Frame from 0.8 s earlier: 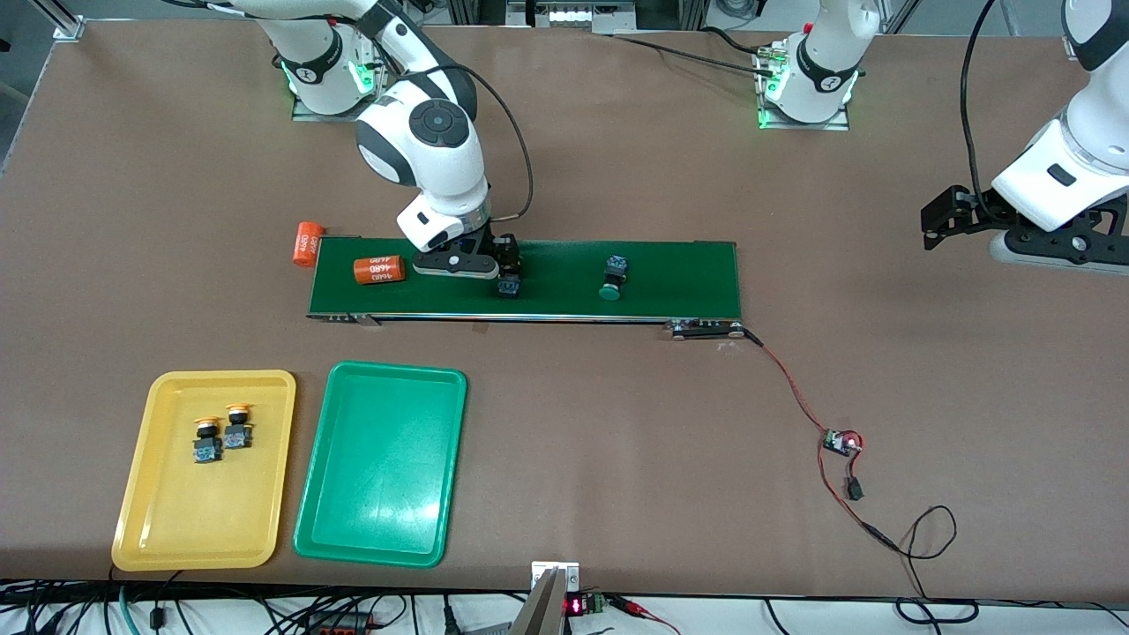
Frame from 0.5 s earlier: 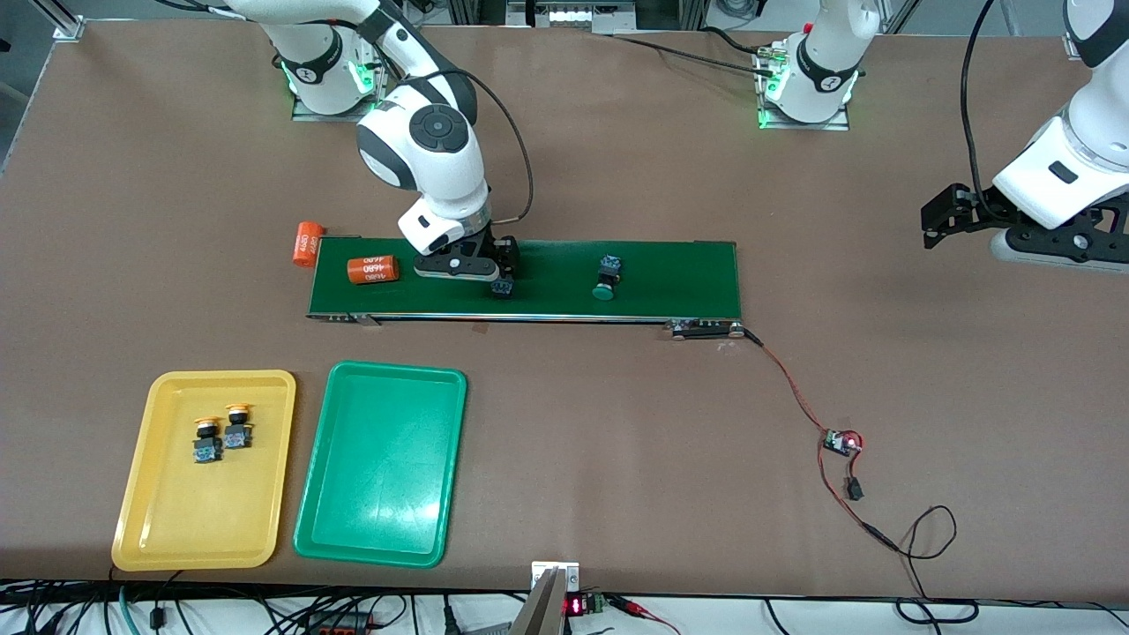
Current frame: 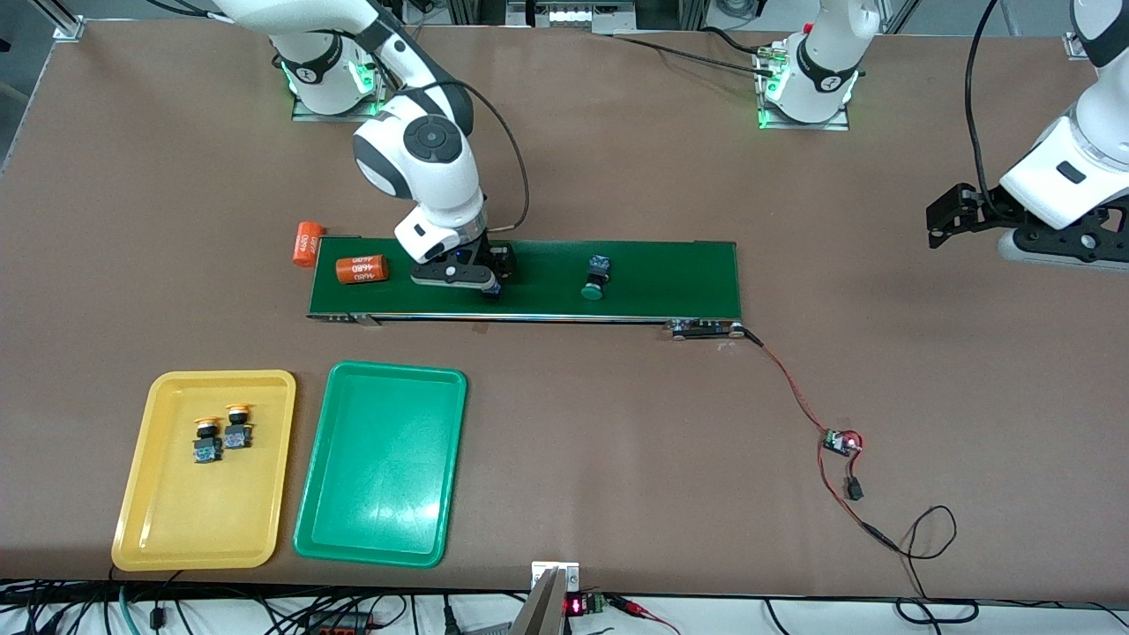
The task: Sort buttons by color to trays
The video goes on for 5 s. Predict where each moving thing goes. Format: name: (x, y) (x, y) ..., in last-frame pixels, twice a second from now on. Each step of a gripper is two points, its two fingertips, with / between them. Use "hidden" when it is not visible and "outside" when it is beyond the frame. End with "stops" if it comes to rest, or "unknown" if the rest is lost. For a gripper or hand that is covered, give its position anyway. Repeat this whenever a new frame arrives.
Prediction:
green push button: (492, 277) (482, 277) (473, 276) (440, 303) (382, 359) (356, 409) (360, 423) stops
green push button: (595, 277) (584, 277) (575, 277) (564, 277) (553, 277) (541, 277) (531, 277) (519, 275) (509, 275) (499, 275) (489, 275)
orange cylinder: (360, 268) (350, 268) (340, 268) hidden hidden hidden hidden hidden hidden (270, 296) (270, 296)
robot's right gripper: (451, 278)/(499, 282) (451, 284)/(498, 287) (444, 278)/(486, 281) (452, 279)/(474, 281) (369, 345)/(394, 346) (346, 418)/(368, 417) (338, 428)/(370, 426) (328, 419)/(379, 418) (374, 320)/(423, 325) (407, 265)/(455, 275) (428, 254)/(474, 267)

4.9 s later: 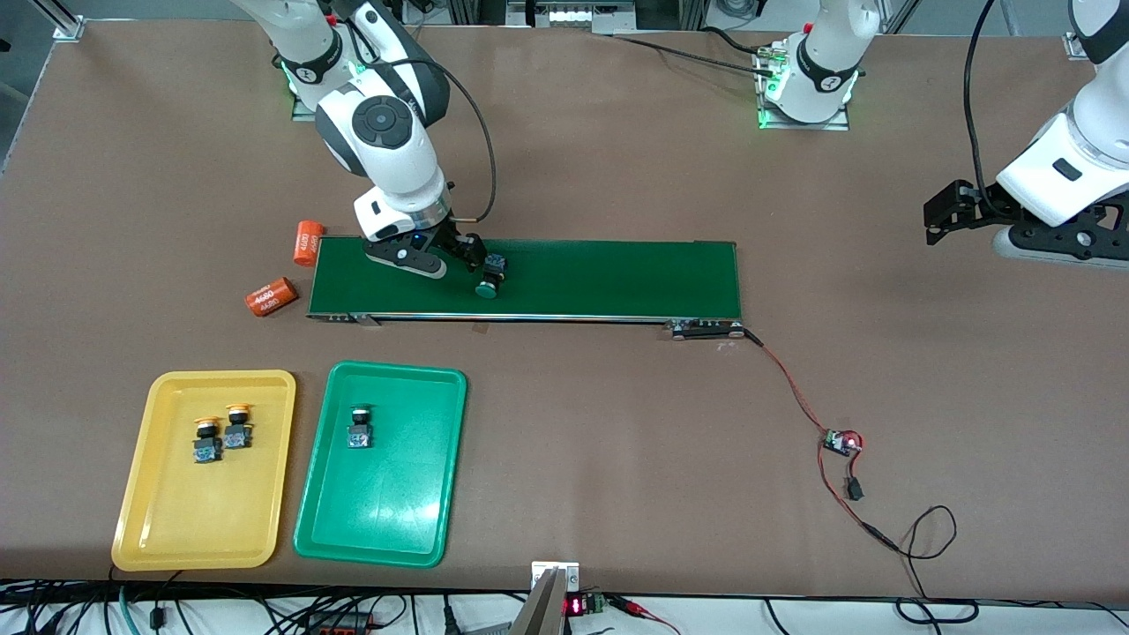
green push button: (490, 275) (480, 275) (470, 275) (460, 275) (446, 283) (406, 335) (396, 407) (405, 434) stops
robot's left gripper: (931, 239)/(1007, 247) (931, 236)/(1006, 244) (932, 236)/(1009, 244) (932, 232)/(1008, 240) (929, 227)/(1005, 235) (911, 208)/(987, 219) (921, 198)/(996, 207) (913, 200)/(989, 210) (916, 200)/(992, 210) (922, 197)/(1001, 208) (914, 187)/(992, 199)
robot's right gripper: (425, 255)/(470, 268) (440, 254)/(486, 260) (444, 260)/(490, 265) (443, 275)/(474, 277) (447, 280)/(467, 282) (404, 341)/(427, 341) (381, 422)/(402, 422) (399, 442)/(423, 441) (368, 449)/(417, 447) (257, 387)/(317, 391) (113, 288)/(181, 295)

